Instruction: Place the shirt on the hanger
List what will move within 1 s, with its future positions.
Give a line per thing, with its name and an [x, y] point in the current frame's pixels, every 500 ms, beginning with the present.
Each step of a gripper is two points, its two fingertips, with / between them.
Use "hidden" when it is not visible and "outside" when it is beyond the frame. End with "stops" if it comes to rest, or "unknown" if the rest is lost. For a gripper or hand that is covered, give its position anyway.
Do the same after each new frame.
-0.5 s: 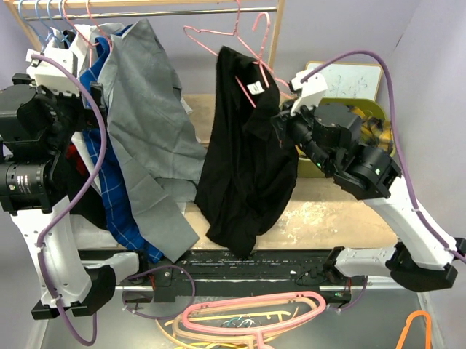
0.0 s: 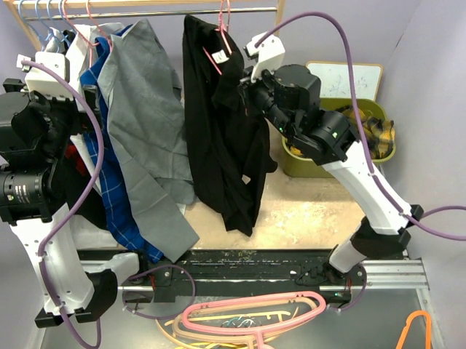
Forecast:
black shirt: [226, 127] [218, 126] [212, 126]
pink hanger: [224, 45] [208, 44] [195, 45]
robot's left gripper: [48, 97]/[93, 101] [53, 98]/[97, 102] [56, 102]/[99, 106]
robot's right gripper: [241, 84]/[242, 84] [216, 75]/[217, 75] [209, 78]/[210, 77]

